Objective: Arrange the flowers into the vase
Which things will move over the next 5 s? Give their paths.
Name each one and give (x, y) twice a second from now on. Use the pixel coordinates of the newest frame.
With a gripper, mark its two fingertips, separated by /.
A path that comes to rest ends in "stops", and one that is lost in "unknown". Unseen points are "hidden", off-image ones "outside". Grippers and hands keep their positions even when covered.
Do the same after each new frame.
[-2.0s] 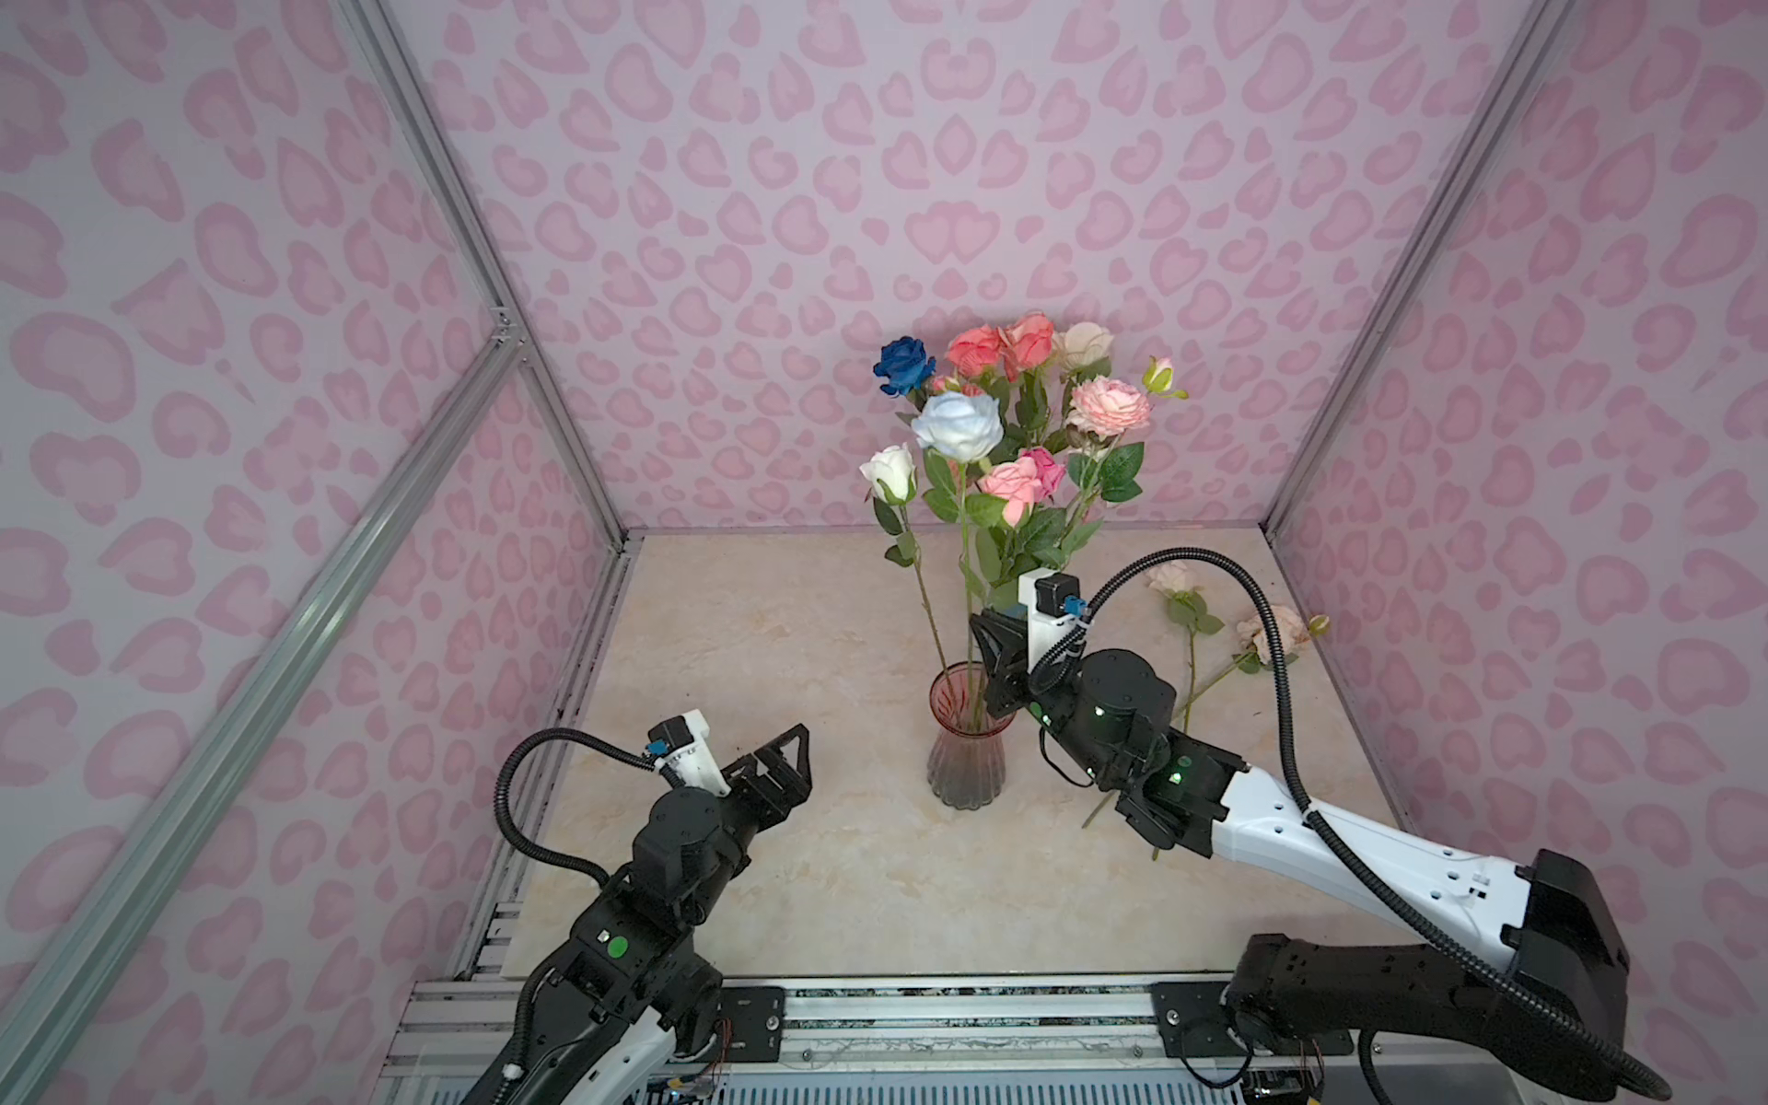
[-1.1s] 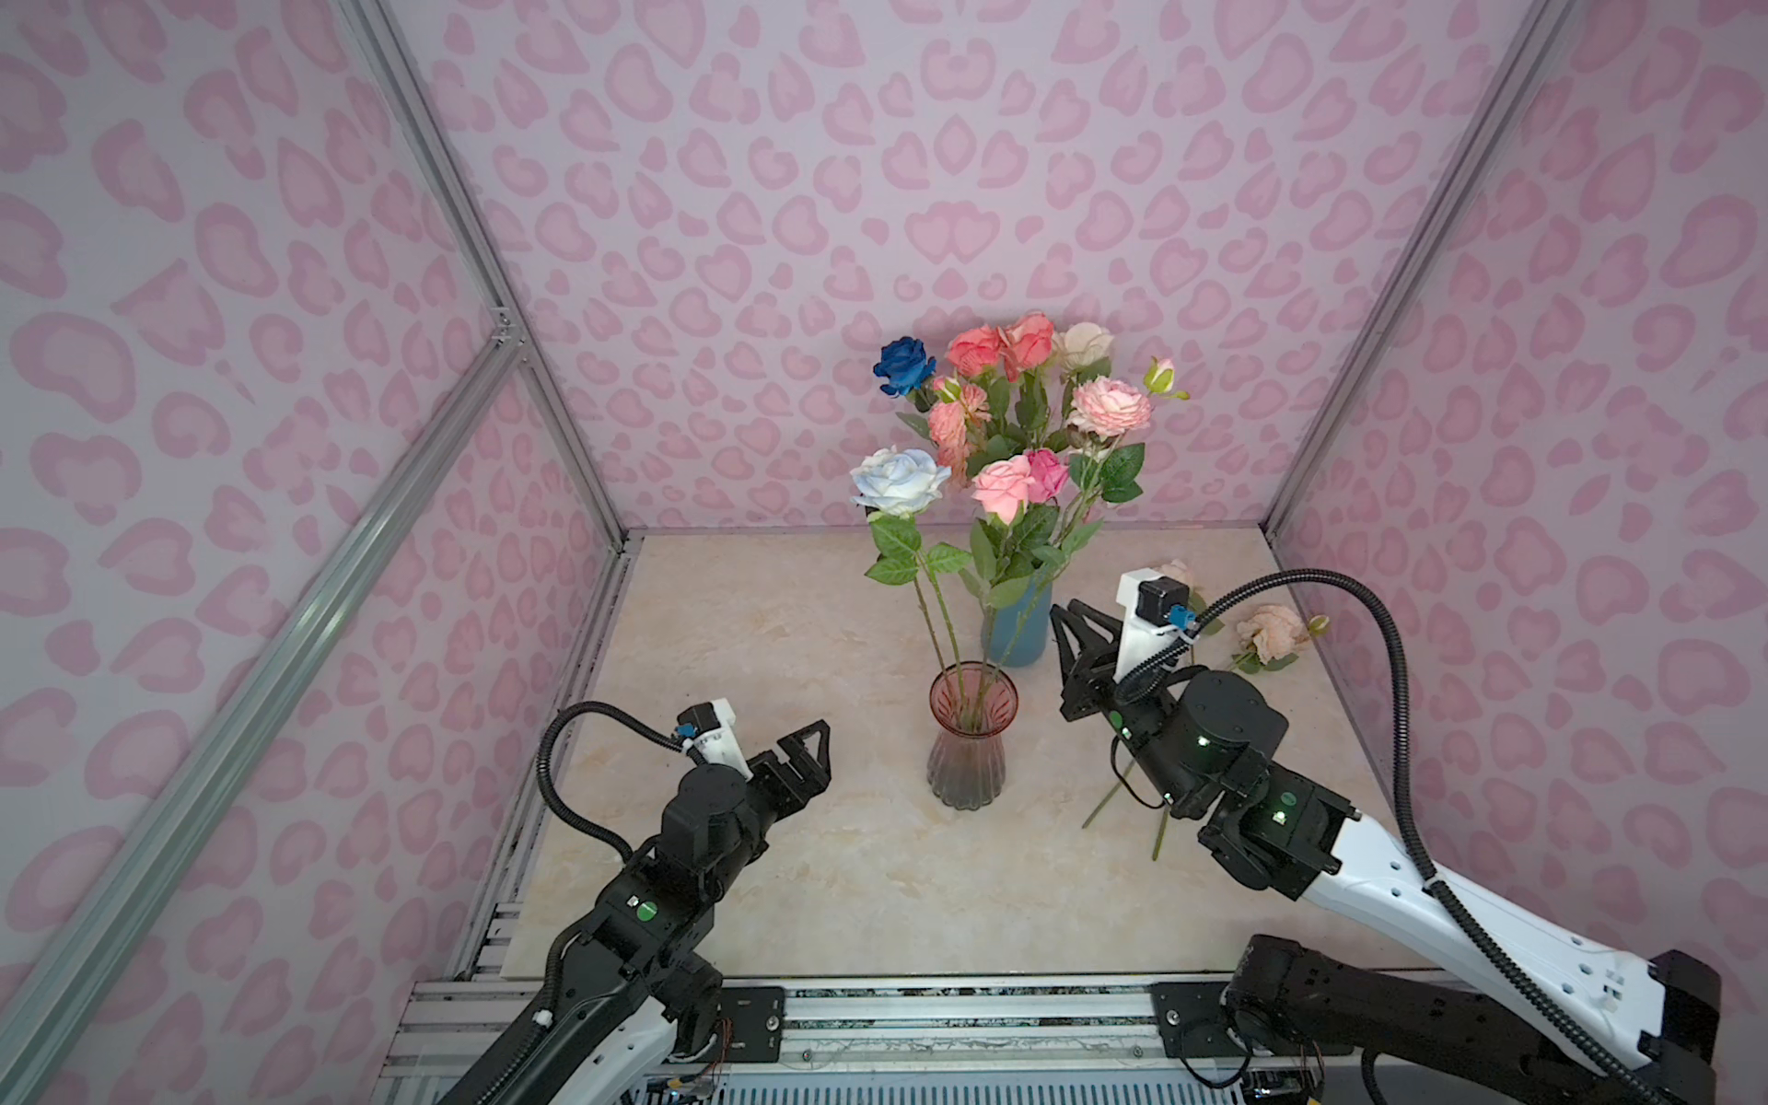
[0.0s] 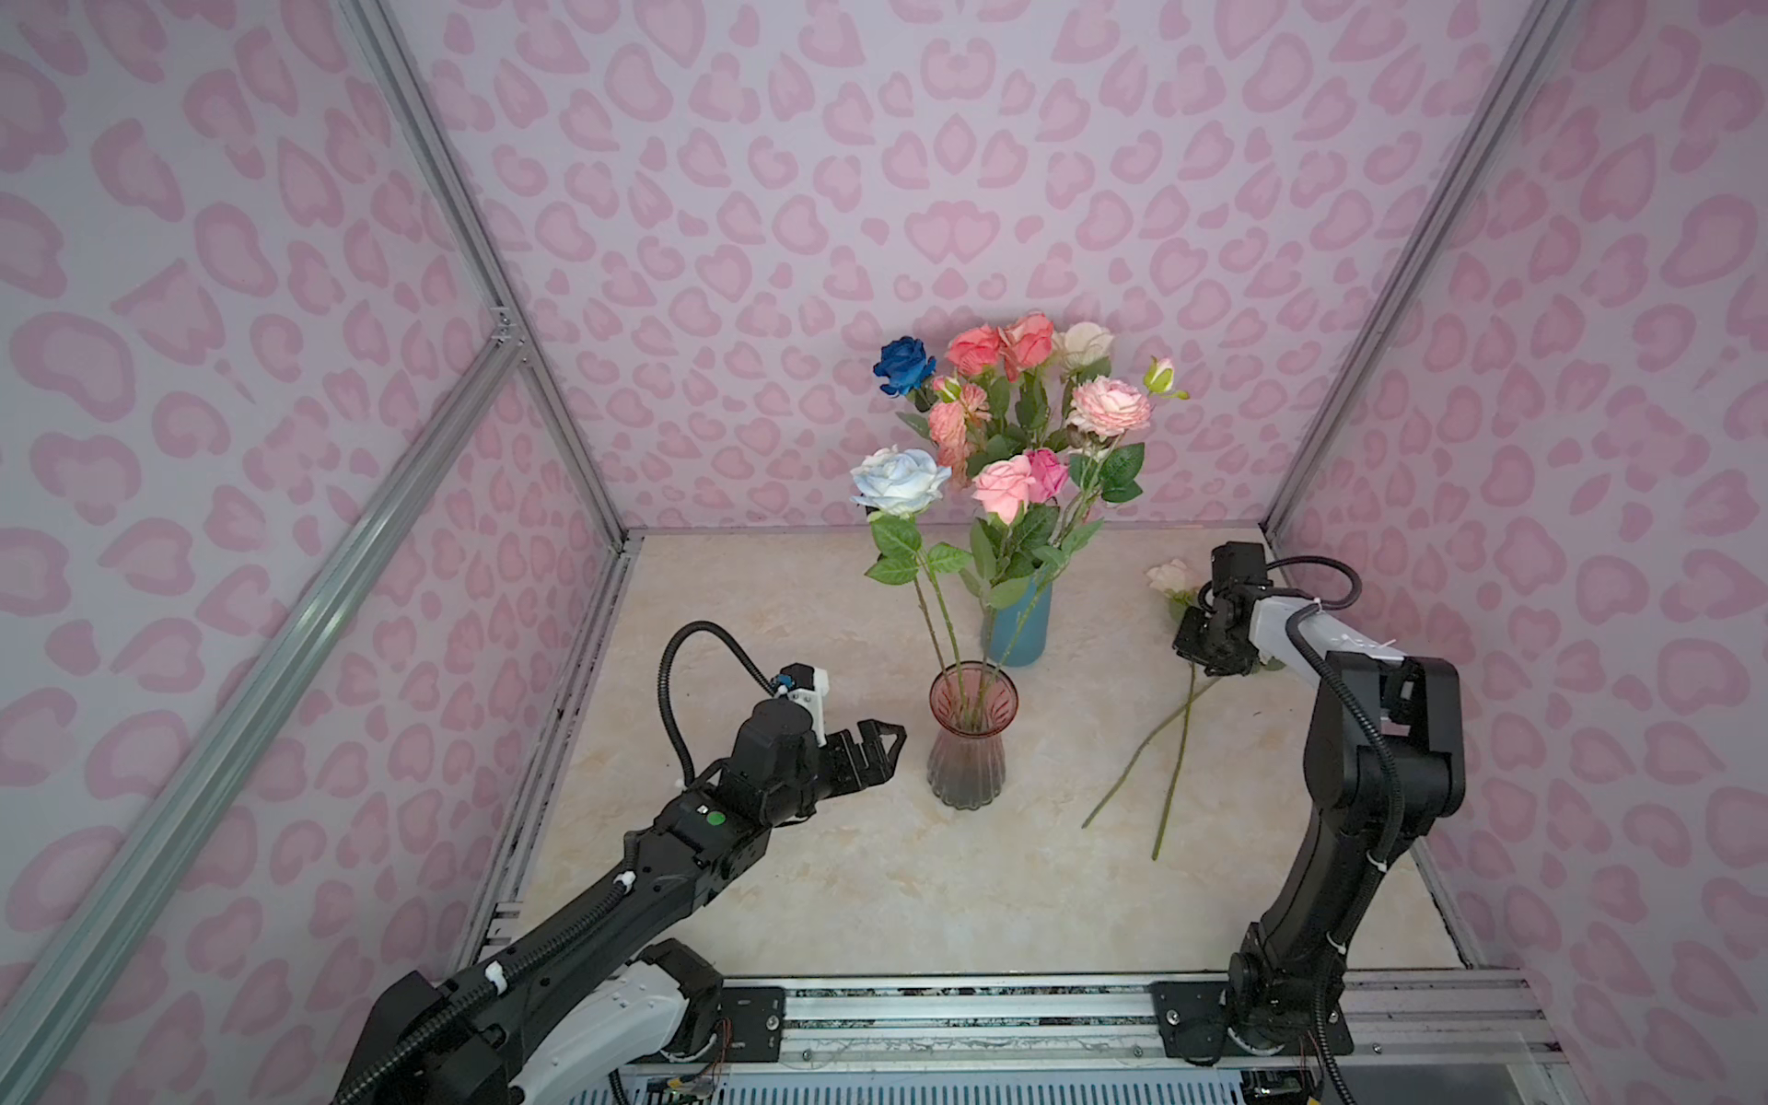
cream rose: (1180, 671) (1180, 671) (1159, 628) (1166, 572) (1187, 513) (1214, 452) (1146, 419) (1048, 494) (997, 546) stops
robot's left gripper: (849, 747)/(904, 734) (853, 740)/(908, 728) (848, 733)/(904, 721) (803, 731)/(862, 713) (725, 760)/(778, 721) (724, 764)/(777, 724) (728, 765)/(781, 726) (729, 766)/(781, 728) (737, 769)/(790, 730) (762, 766)/(814, 729) (796, 783)/(846, 748)
robot's right gripper: (1185, 650)/(1206, 658) (1185, 661)/(1196, 665) (1165, 620)/(1166, 620) (1156, 587)/(1156, 587) (1181, 571)/(1182, 570) (1201, 523)/(1202, 523) (1133, 482)/(1134, 481) (1042, 535)/(1043, 534) (1035, 567)/(1052, 561) (1170, 574)/(1192, 575) (1238, 655)/(1263, 676)

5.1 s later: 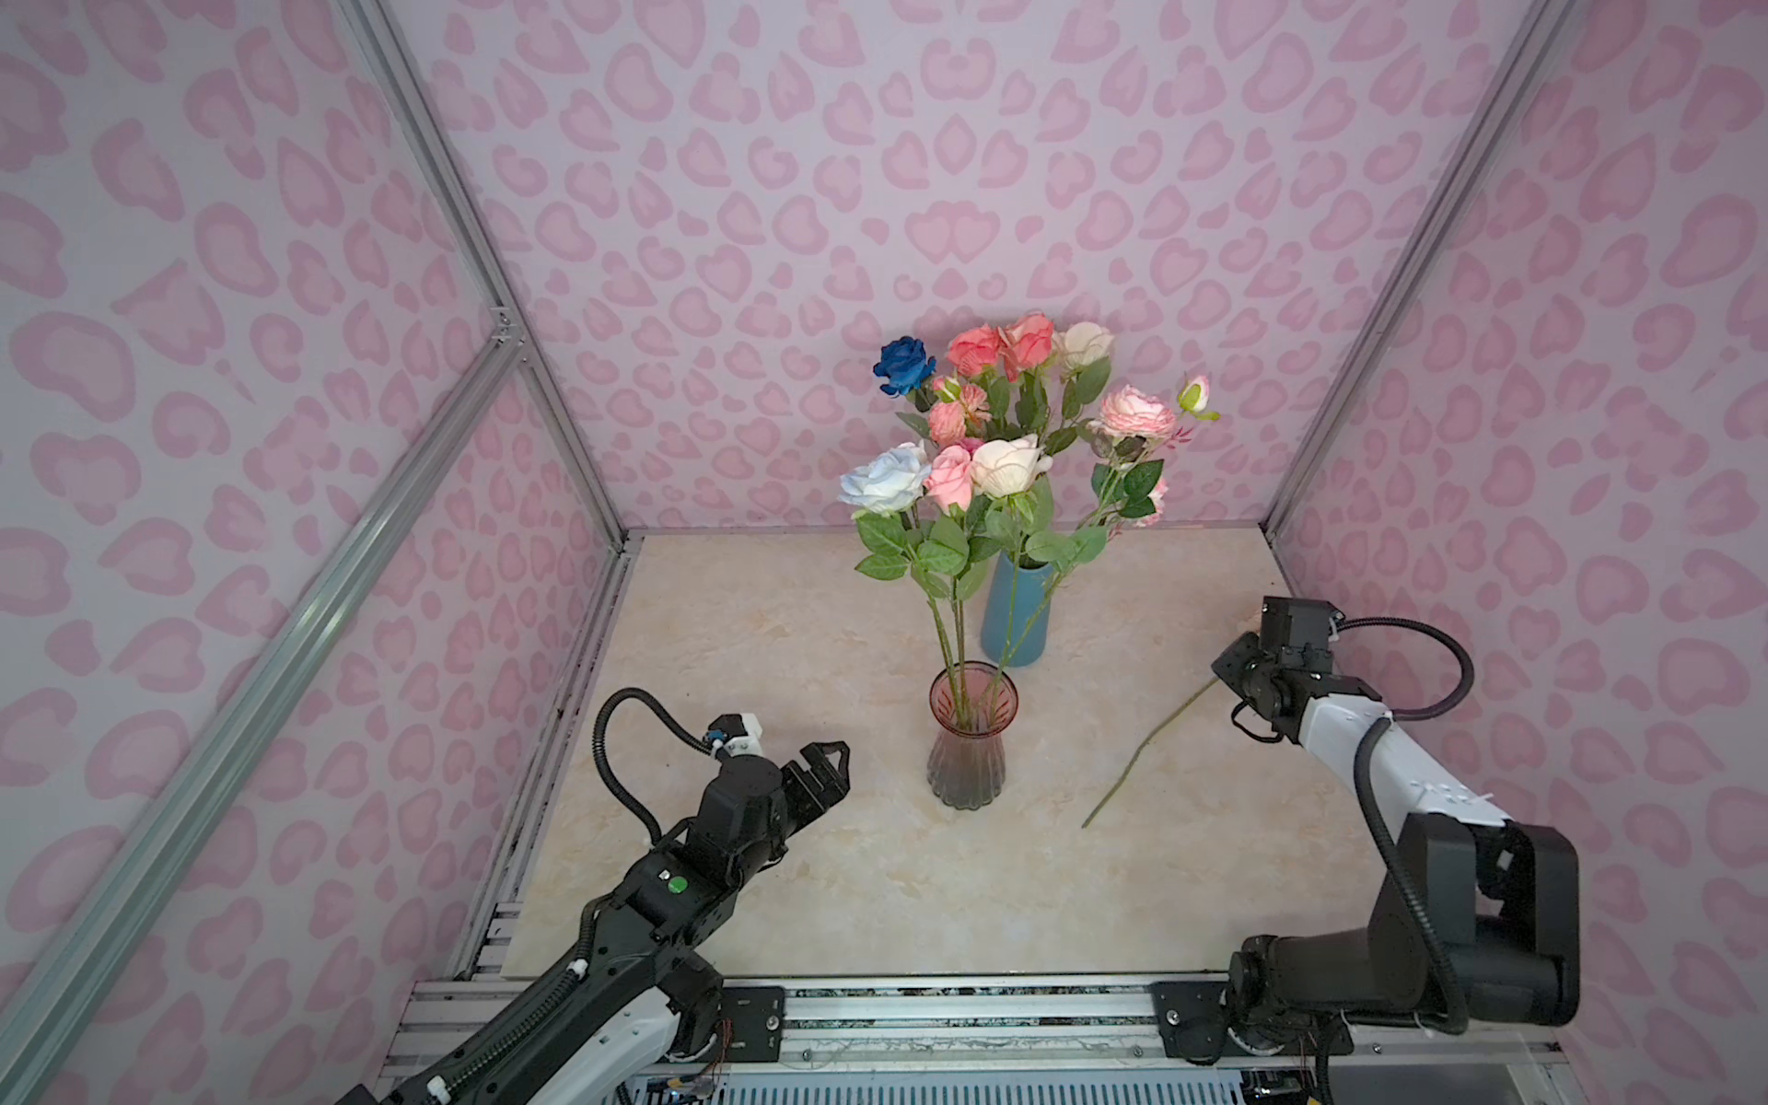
peach peony stem with bud: (1224, 685) (1224, 685) (1224, 685) (1220, 683) (1220, 657) (1261, 587) (1338, 494) (1359, 412) (1267, 353) (1119, 355) (1058, 401)
robot's left gripper: (797, 781)/(846, 748) (825, 769)/(876, 743) (833, 764)/(884, 741) (833, 765)/(884, 742) (840, 761)/(892, 740) (822, 743)/(876, 725) (762, 730)/(817, 707) (766, 729)/(824, 707) (747, 729)/(805, 703) (747, 736)/(805, 710) (747, 745)/(805, 720)
robot's right gripper: (1232, 658)/(1256, 679) (1220, 680)/(1242, 701) (1204, 690)/(1219, 703) (1199, 687)/(1206, 693) (1202, 668)/(1202, 669) (1222, 609)/(1222, 610) (1276, 564)/(1277, 564) (1257, 507)/(1257, 507) (1171, 470)/(1171, 470) (1057, 467)/(1058, 466) (1003, 525)/(1003, 525)

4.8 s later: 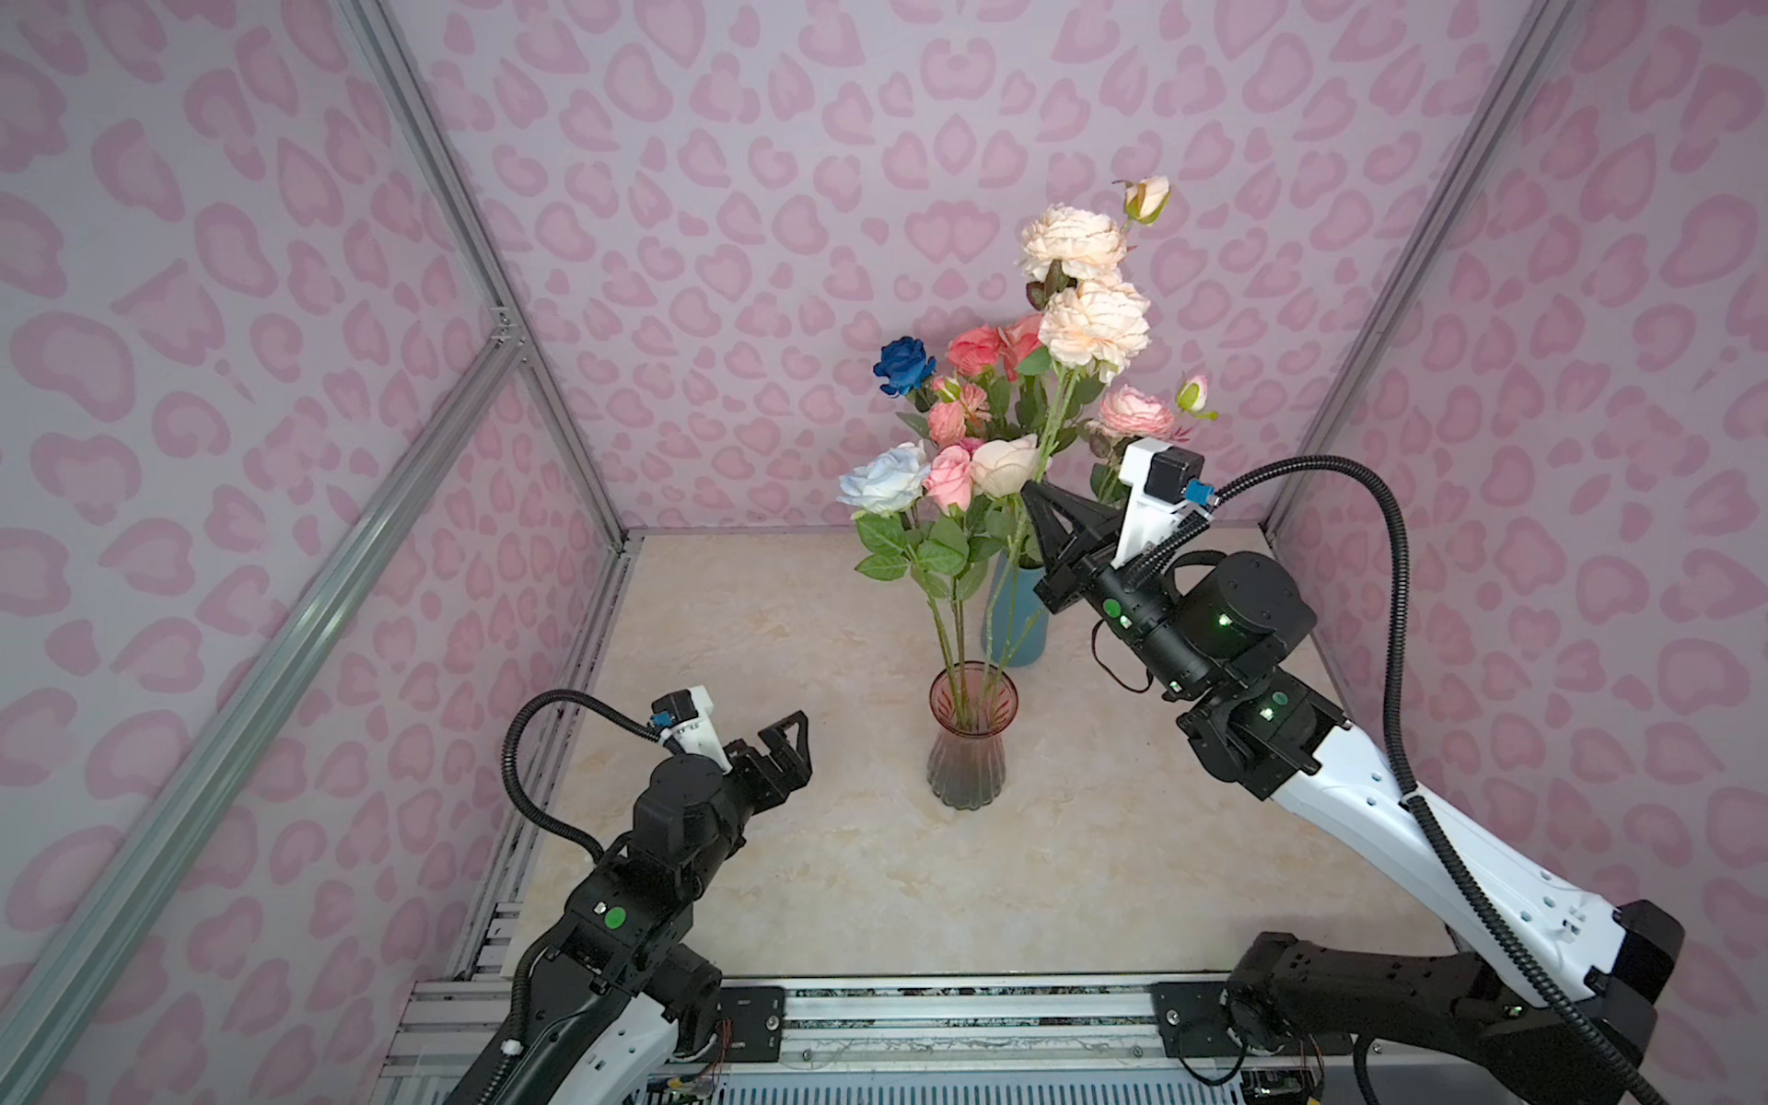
peach peony stem with bud: (1066, 378) (1045, 436) (1019, 512) (1010, 549) stops
robot's right gripper: (1026, 485)/(1027, 485) (1010, 550)/(1013, 549) (991, 582)/(1008, 575) (997, 582)/(1015, 575) (1061, 601)/(1080, 594) (1118, 691)/(1131, 694) (1038, 743)/(1047, 748) (1015, 754)/(1024, 759) (1005, 749)/(1014, 754) (996, 753)/(1004, 758) (991, 757)/(999, 761)

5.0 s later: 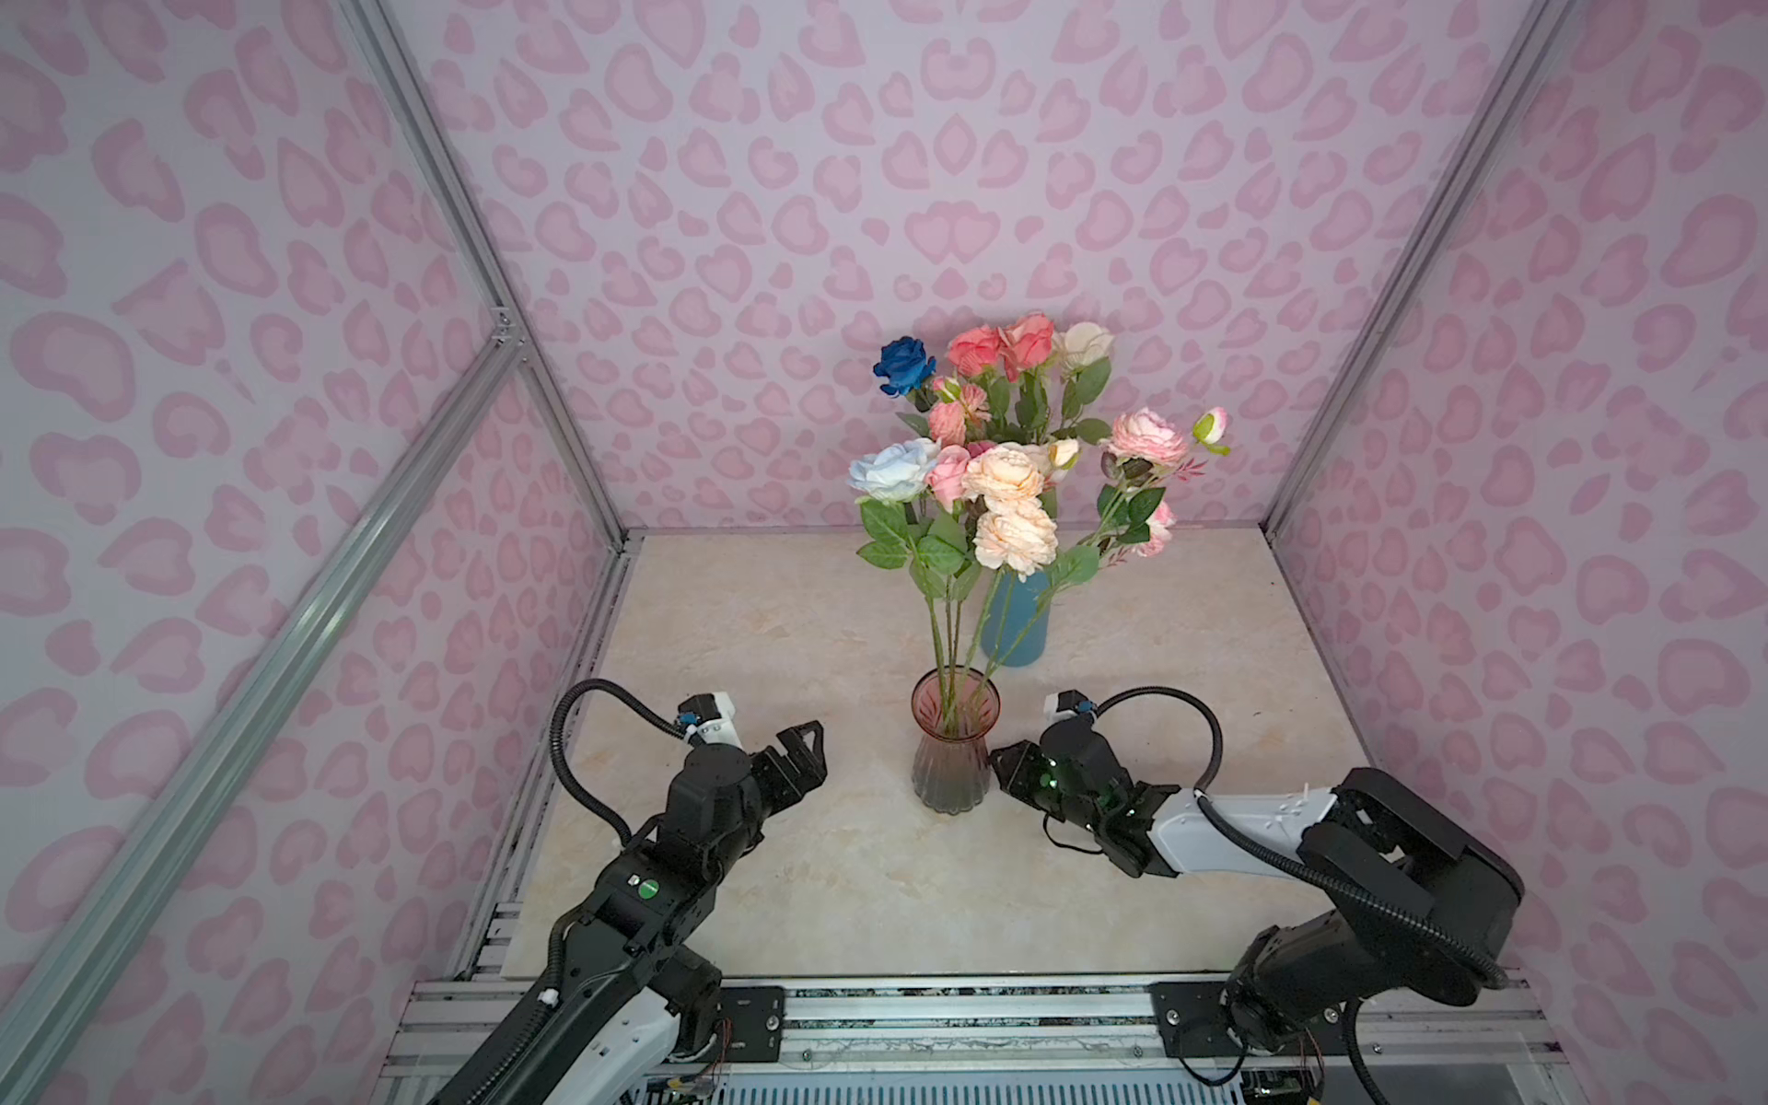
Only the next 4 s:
robot's left gripper: (763, 755)/(818, 726) (751, 730)/(811, 704) (752, 680)/(820, 659) (736, 681)/(811, 679) (674, 680)/(748, 674) stops
robot's right gripper: (991, 757)/(999, 761) (1017, 731)/(1026, 736) (1157, 643)/(1191, 660) (1162, 641)/(1241, 659) (1165, 664)/(1239, 662) (1142, 707)/(1211, 702) (1161, 667)/(1231, 671) stops

